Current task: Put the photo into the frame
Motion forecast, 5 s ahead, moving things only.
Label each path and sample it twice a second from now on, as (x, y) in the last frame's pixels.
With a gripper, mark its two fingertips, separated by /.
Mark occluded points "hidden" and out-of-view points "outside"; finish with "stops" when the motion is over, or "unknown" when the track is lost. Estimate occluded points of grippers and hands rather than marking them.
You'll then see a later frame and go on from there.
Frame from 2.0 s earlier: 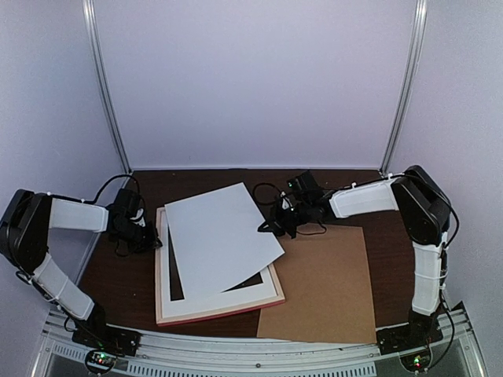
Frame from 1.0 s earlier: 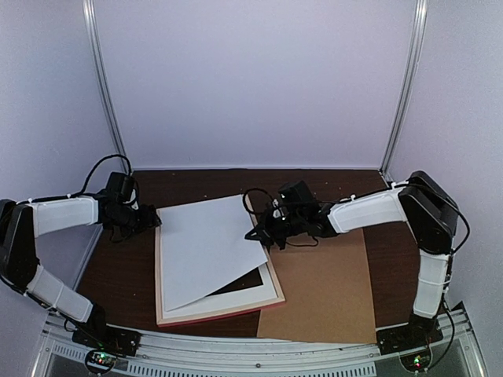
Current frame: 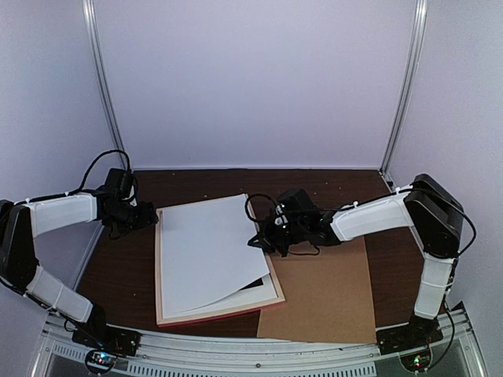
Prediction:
robot's left gripper: (137, 227)/(158, 219) (137, 227)/(158, 219) (137, 227)/(158, 219) (137, 227)/(159, 219) (139, 228)/(160, 220) (147, 246)/(167, 239) (152, 250)/(163, 247) (154, 248)/(161, 247) (151, 234)/(157, 234) (143, 215)/(153, 215) (147, 219)/(162, 217)
robot's right gripper: (249, 244)/(249, 245) (247, 248)/(247, 249) (245, 249)/(248, 251) (246, 251)/(257, 258) (252, 247)/(265, 253) (267, 229)/(280, 234) (269, 232)/(282, 237) (276, 235)/(288, 239) (302, 228)/(315, 231) (340, 238)/(353, 240) (352, 248)/(366, 250)

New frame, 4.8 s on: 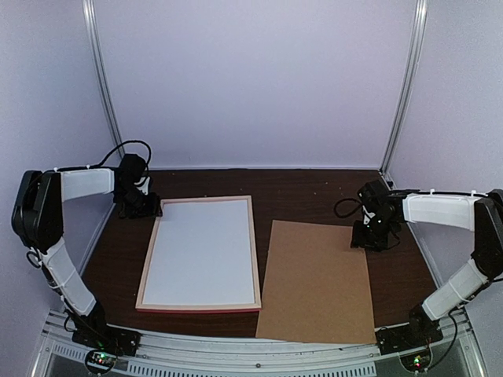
brown backing board: (317, 284) (317, 284) (317, 284) (317, 284) (317, 284) (316, 284) (312, 285) (310, 285) stops
robot's left gripper: (146, 217)/(162, 215) (146, 234)/(156, 234) (149, 238)/(156, 238) (150, 233)/(154, 233) (141, 218)/(160, 216) (189, 219)/(208, 219) (252, 232)/(271, 237) (258, 246)/(276, 252) (257, 245)/(276, 251) (258, 245)/(277, 250) (253, 237)/(273, 240)
robot's right gripper: (352, 245)/(365, 248) (348, 248)/(362, 251) (347, 252)/(360, 255) (348, 254)/(361, 257) (357, 251)/(371, 254) (356, 257)/(368, 260) (346, 245)/(356, 248) (344, 244)/(355, 247) (343, 244)/(354, 247) (343, 244)/(353, 247) (339, 239)/(348, 243)

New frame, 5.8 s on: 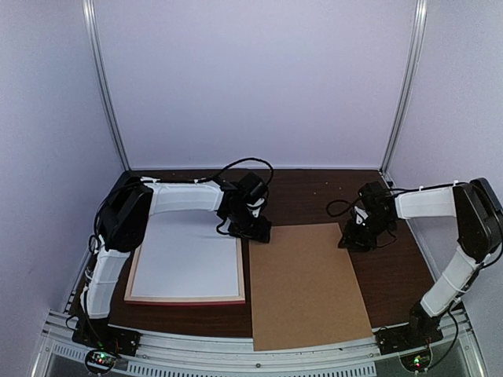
brown backing board: (303, 287) (304, 287) (304, 287) (305, 287) (306, 285) (306, 283) (308, 285) (312, 293) (310, 282) (304, 264) (301, 248)
robot's left gripper: (248, 238)/(269, 242) (249, 259)/(274, 267) (249, 270)/(278, 276) (249, 281)/(279, 285) (252, 284)/(282, 283) (253, 284)/(282, 282) (254, 284)/(280, 283) (259, 299)/(284, 300) (259, 281)/(282, 279) (257, 253)/(276, 249) (265, 225)/(278, 219)
robot's right gripper: (338, 246)/(348, 249) (349, 267)/(360, 271) (356, 279)/(368, 282) (352, 283)/(363, 287) (352, 280)/(361, 284) (354, 279)/(362, 282) (355, 279)/(363, 283) (358, 287)/(367, 289) (355, 284)/(364, 287) (345, 271)/(354, 274) (341, 266)/(349, 269)

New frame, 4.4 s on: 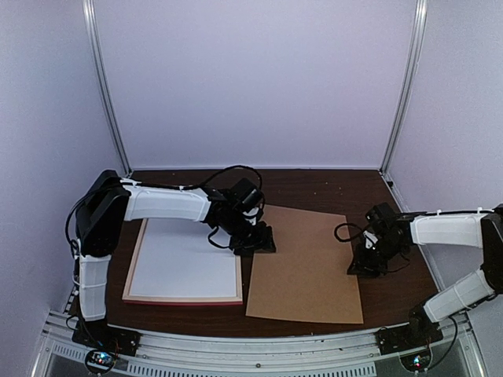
brown backing board: (304, 266) (303, 250) (292, 236) (282, 223) (240, 186) (183, 135) (162, 146) (174, 175) (187, 205) (194, 221) (196, 232)
robot's left gripper: (258, 255)/(277, 251) (263, 230)/(277, 224) (273, 227)/(280, 224) (261, 213)/(262, 213) (234, 175)/(235, 175) (156, 129)/(157, 129) (152, 141)/(153, 141) (178, 173)/(179, 174) (191, 207)/(192, 209) (205, 228)/(210, 234) (208, 235)/(215, 244)
robot's right gripper: (346, 273)/(355, 276) (342, 267)/(350, 270) (329, 258)/(336, 261) (324, 250)/(335, 255) (323, 218)/(335, 223) (315, 214)/(328, 219) (304, 220)/(318, 225) (302, 220)/(316, 225) (299, 215)/(313, 222) (287, 216)/(300, 225) (274, 214)/(284, 227)

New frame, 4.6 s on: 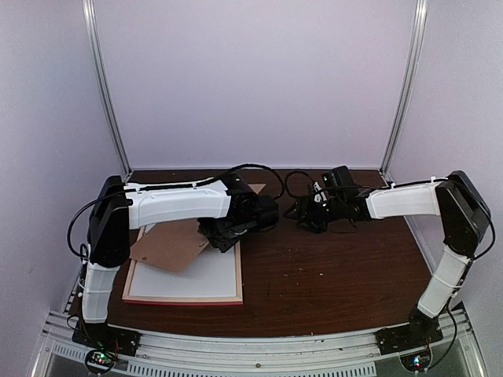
white photo sheet: (188, 249) (188, 249) (188, 249) (188, 249) (188, 249) (188, 249) (188, 249) (204, 257) (226, 262) (233, 263) (235, 264)
wooden picture frame: (188, 251) (188, 251) (188, 251) (188, 251) (188, 251) (188, 251) (188, 251) (204, 259) (226, 264) (233, 265) (235, 265)
brown backing board: (196, 225) (196, 235) (196, 243) (196, 245) (196, 245) (195, 245) (197, 244) (216, 240) (255, 236) (274, 237) (276, 237)
robot's left gripper: (206, 231)/(211, 238) (210, 238)/(218, 248) (217, 244)/(238, 262) (178, 222)/(203, 231) (150, 212)/(173, 210) (127, 221)/(149, 215) (139, 226)/(159, 217) (159, 227)/(179, 219) (193, 229)/(215, 222) (184, 231)/(205, 228) (184, 250)/(200, 247)
robot's right gripper: (284, 215)/(296, 225) (272, 211)/(281, 224) (265, 209)/(274, 222) (254, 223)/(263, 234) (246, 227)/(253, 235) (246, 229)/(249, 233) (248, 225)/(249, 227) (263, 218)/(265, 219) (312, 206)/(313, 207) (328, 208)/(329, 209) (330, 202)/(331, 203)

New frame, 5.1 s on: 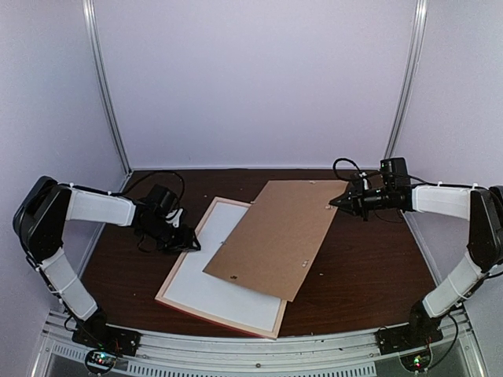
white photo sheet: (235, 264) (246, 266) (257, 268) (257, 268) hidden (257, 268) stops
wooden picture frame: (235, 265) (246, 268) (257, 269) stops
brown backing board: (277, 237) (276, 240) (276, 240) (274, 242) (258, 263) (249, 262) stops
robot's left gripper: (185, 252)/(201, 249) (187, 269)/(200, 263) (192, 264)/(207, 258) (186, 237)/(203, 235) (177, 232)/(195, 231) (177, 234)/(195, 234) (183, 242)/(201, 243) (195, 256)/(210, 252) (201, 261)/(213, 256) stops
robot's right gripper: (330, 203)/(331, 204) (329, 206)/(329, 207) (328, 203)/(328, 204) (332, 194)/(332, 195) (303, 212)/(303, 212) (292, 216)/(293, 216) (293, 220)/(294, 221) (293, 221)/(294, 223) (291, 229)/(294, 234) (290, 226)/(292, 233) (290, 219)/(290, 220)

